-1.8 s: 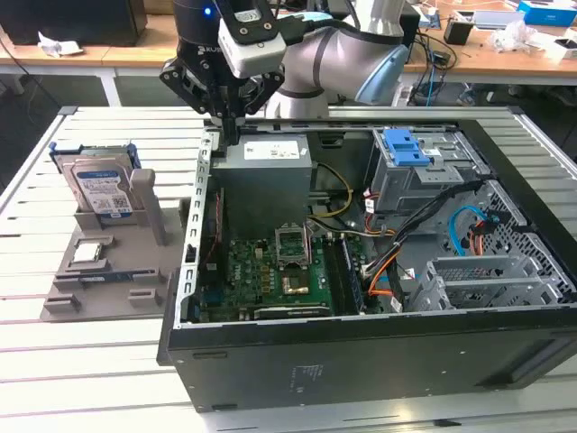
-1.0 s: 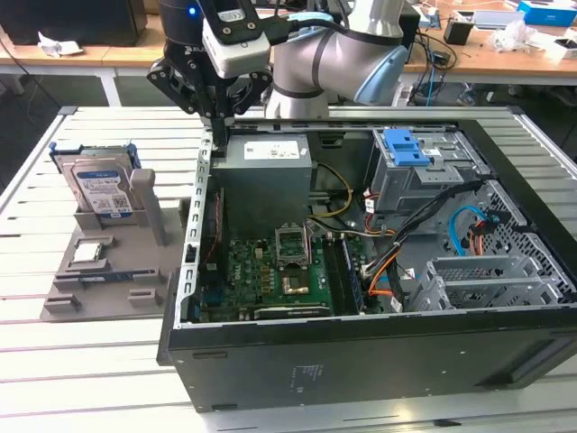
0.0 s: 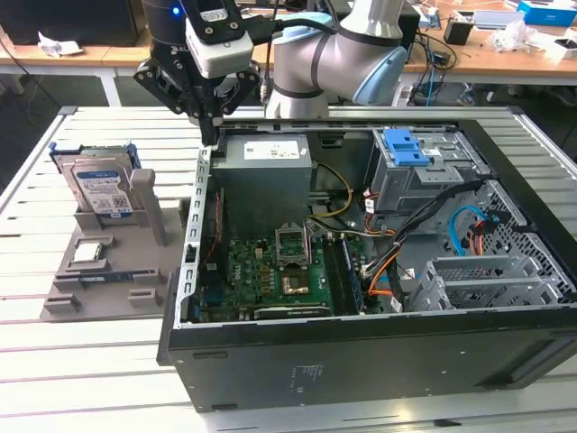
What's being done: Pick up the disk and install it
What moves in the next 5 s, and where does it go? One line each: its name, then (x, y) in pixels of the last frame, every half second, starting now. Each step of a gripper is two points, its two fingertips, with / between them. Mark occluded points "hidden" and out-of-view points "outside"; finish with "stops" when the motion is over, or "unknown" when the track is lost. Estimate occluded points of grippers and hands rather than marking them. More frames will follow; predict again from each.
gripper: (213, 142)/(213, 142) (209, 142)/(208, 142) (204, 142)/(204, 142) (199, 142)/(199, 142) (193, 142)/(193, 142) (189, 142)/(189, 142) (184, 142)/(184, 142) (177, 142)/(177, 142) (171, 142)/(171, 142) (164, 142)/(164, 142) (158, 142)/(157, 142)

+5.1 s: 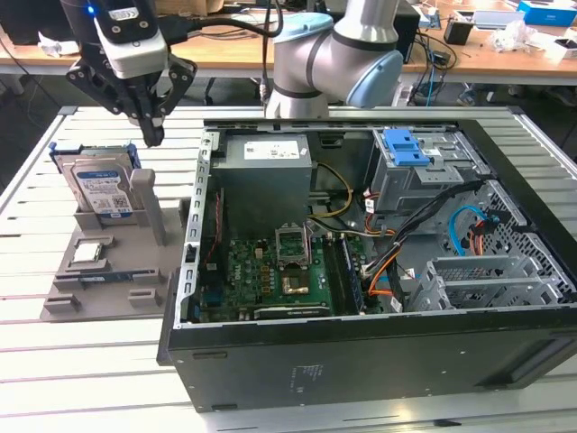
gripper: (156, 142)/(156, 142) (150, 142)/(150, 142) (145, 142)/(144, 142) (138, 142)/(138, 142) (132, 142)/(132, 142) (126, 143)/(126, 143) (121, 143)/(121, 143) (115, 143)/(115, 143) (110, 143)/(110, 143) (105, 143)/(105, 143) (99, 143)/(99, 143)

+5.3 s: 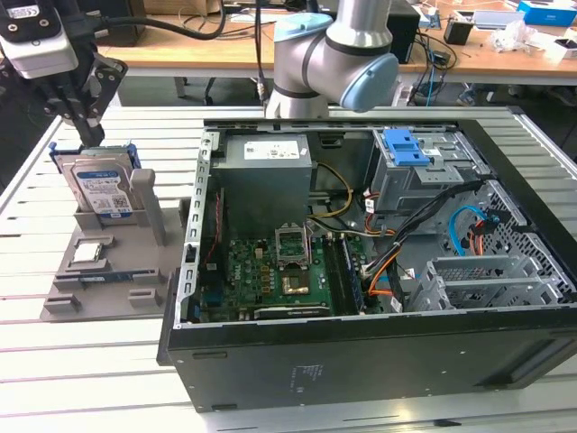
gripper: (95, 143)/(94, 143) (88, 143)/(88, 143) (84, 143)/(84, 143) (80, 143)/(80, 143) (72, 143)/(72, 143) (66, 143)/(65, 143) (60, 143)/(60, 143) (52, 143)/(52, 143) (47, 143)/(47, 143) (42, 142)/(42, 142) (36, 140)/(36, 140)

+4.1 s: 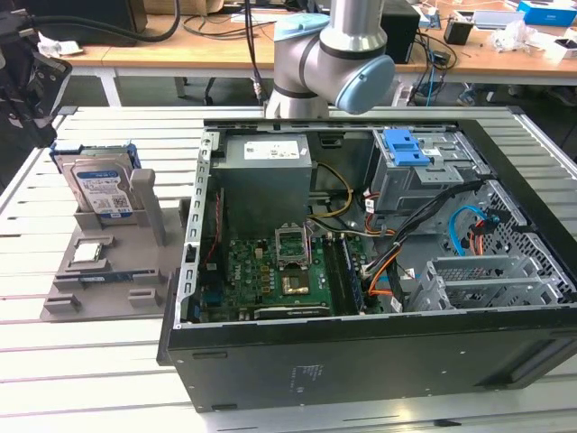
gripper: (46, 143)/(46, 143) (40, 142)/(40, 142) (35, 140)/(35, 140) stops

